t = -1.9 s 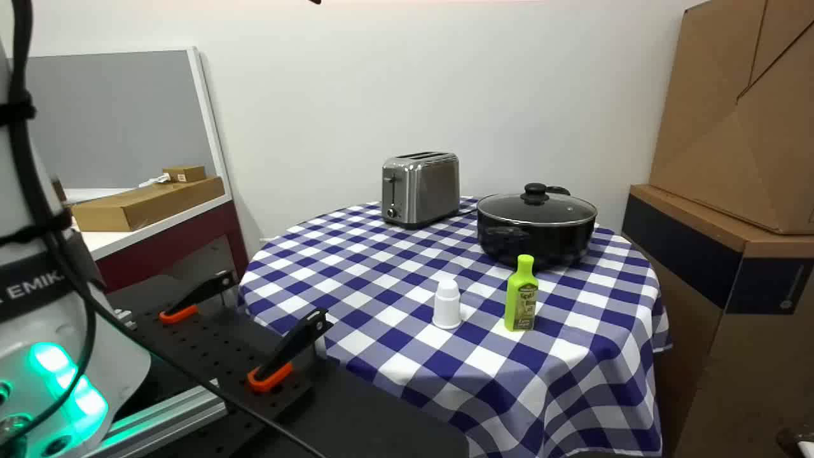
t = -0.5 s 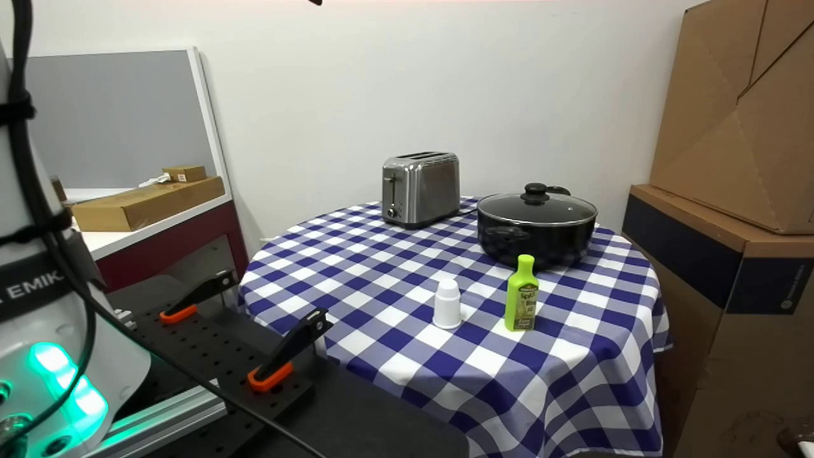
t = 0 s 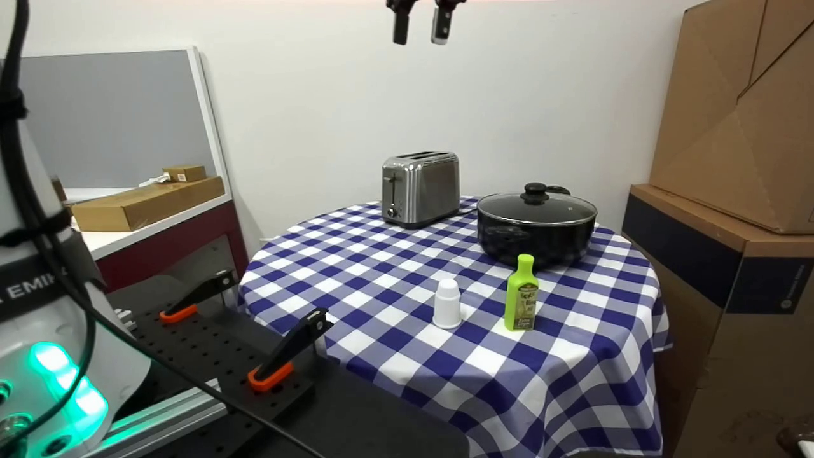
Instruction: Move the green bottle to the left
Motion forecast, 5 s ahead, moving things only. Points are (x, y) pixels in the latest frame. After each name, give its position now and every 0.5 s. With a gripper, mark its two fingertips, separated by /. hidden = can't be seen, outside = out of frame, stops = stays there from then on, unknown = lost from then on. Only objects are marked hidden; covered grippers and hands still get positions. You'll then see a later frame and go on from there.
green bottle: (521, 295) (521, 295) (521, 295) (521, 295) (521, 295) (521, 295) (521, 295) (520, 295) (514, 282) (465, 197) (372, 144)
gripper: (441, 47)/(404, 48) (492, 120)/(459, 110) (504, 180)/(474, 164) (522, 227)/(491, 207) (539, 252)/(505, 230) (544, 260)/(509, 240) (541, 275)/(505, 254) (537, 285)/(510, 270) (524, 283)/(512, 277) (480, 192)/(469, 188) (380, 128)/(369, 126)

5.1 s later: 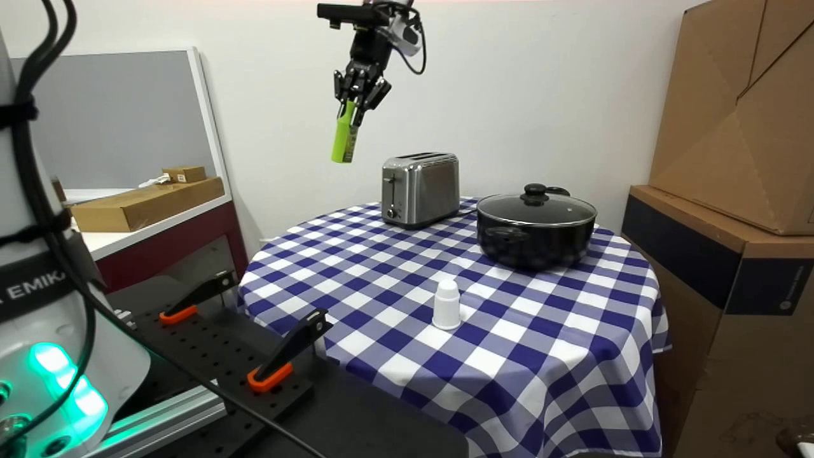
green bottle: (346, 134) (337, 150) (329, 167) (320, 183) (308, 200) (309, 215) stops
gripper: (355, 129)/(345, 126) (319, 148)/(308, 147) (327, 168)/(316, 167) (328, 177)/(318, 176) (315, 193)/(305, 193) (315, 211)/(305, 211) (314, 210)/(304, 211) (316, 211)/(306, 212) (319, 210)/(303, 212) (319, 198)/(289, 198) (332, 165)/(303, 162)

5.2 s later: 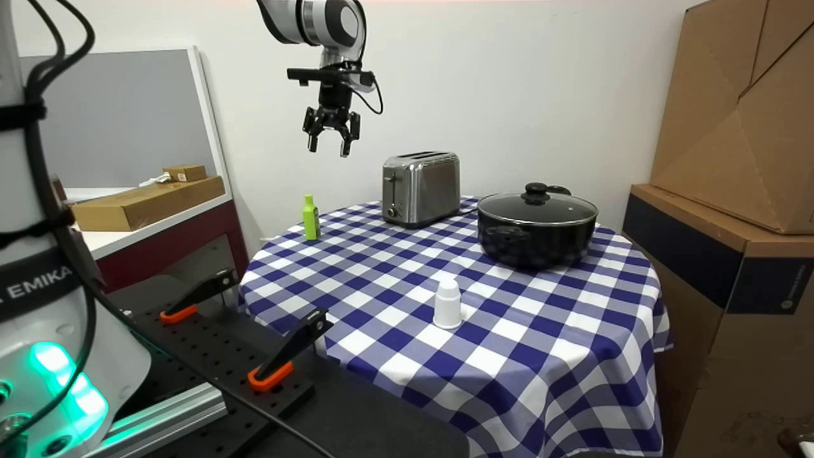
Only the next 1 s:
gripper: (344, 158)/(315, 154) (375, 148)/(345, 144) (388, 145)/(355, 142)

